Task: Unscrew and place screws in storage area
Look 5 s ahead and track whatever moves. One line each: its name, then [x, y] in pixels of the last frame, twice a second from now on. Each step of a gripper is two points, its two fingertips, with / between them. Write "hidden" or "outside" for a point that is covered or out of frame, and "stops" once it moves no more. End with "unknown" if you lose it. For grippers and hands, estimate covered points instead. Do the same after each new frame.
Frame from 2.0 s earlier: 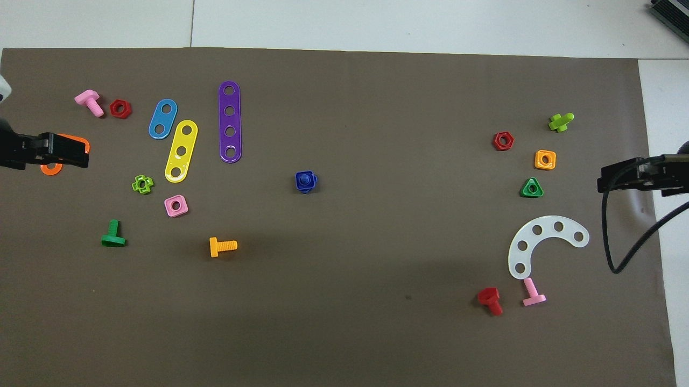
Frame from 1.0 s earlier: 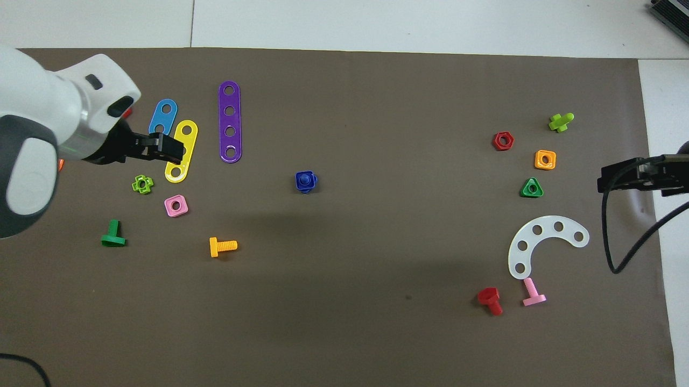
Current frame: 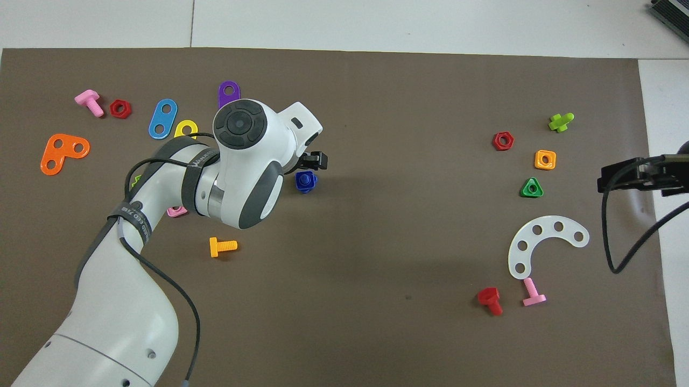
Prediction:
blue square nut: [306, 181] [306, 181] [306, 181] [306, 181] [305, 181] [305, 181] [294, 172] [247, 157] [223, 184] [229, 199] [229, 199]
robot's left gripper: [314, 163]/[276, 162] [319, 178]/[285, 176] [317, 180]/[290, 178] [319, 177]/[288, 175] [313, 178]/[294, 176] [312, 176]/[294, 175] [309, 173]/[289, 172] [255, 152]/[235, 154] [234, 185]/[215, 186] [239, 193]/[215, 193] [208, 171]/[167, 175]
robot's right gripper: [664, 188]/[604, 185] [664, 188]/[604, 185] [664, 188]/[604, 185] [664, 188]/[604, 185] [664, 188]/[604, 185] [664, 188]/[604, 185] [664, 188]/[604, 185] [664, 188]/[604, 185] [669, 189]/[608, 185] [642, 182]/[583, 181] [467, 163]/[419, 160]

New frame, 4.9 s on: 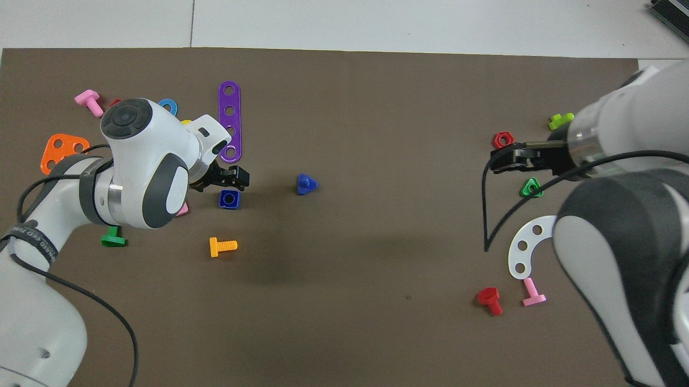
blue screw with triangular head: [306, 184] hidden hidden hidden hidden hidden [409, 121] [454, 148] [492, 174] stops
robot's left gripper: [228, 177]/[189, 180] [138, 174]/[94, 179] [94, 185]/[39, 188] [76, 191]/[13, 192] [75, 183]/[12, 184] [80, 176]/[18, 176] [80, 164]/[16, 163] [82, 163]/[18, 162] [83, 179]/[22, 176] [87, 184]/[28, 181] [86, 183]/[28, 180]
robot's right gripper: [509, 165]/[458, 163] [367, 168]/[325, 164] [319, 176]/[283, 174] [319, 178]/[295, 178] [316, 179]/[298, 179] [315, 171]/[307, 171] [424, 114]/[416, 114] [503, 149]/[496, 150] [505, 167]/[492, 168] [552, 146]/[510, 147] [657, 170]/[600, 164]

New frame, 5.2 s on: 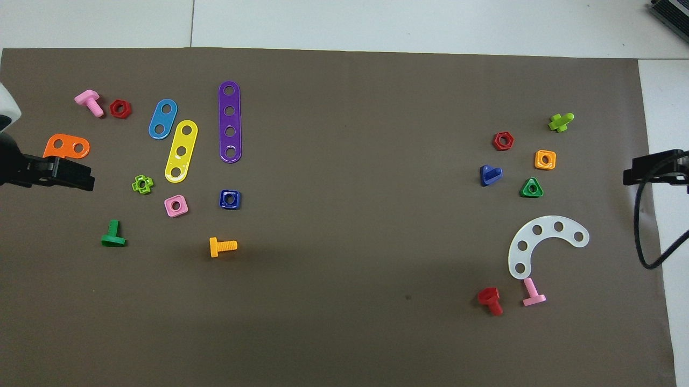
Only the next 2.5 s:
robot's right gripper: outside/[632, 179] [687, 189]/[626, 181] [681, 196]/[621, 189] [679, 199]/[619, 193] [686, 198]/[624, 194] unknown

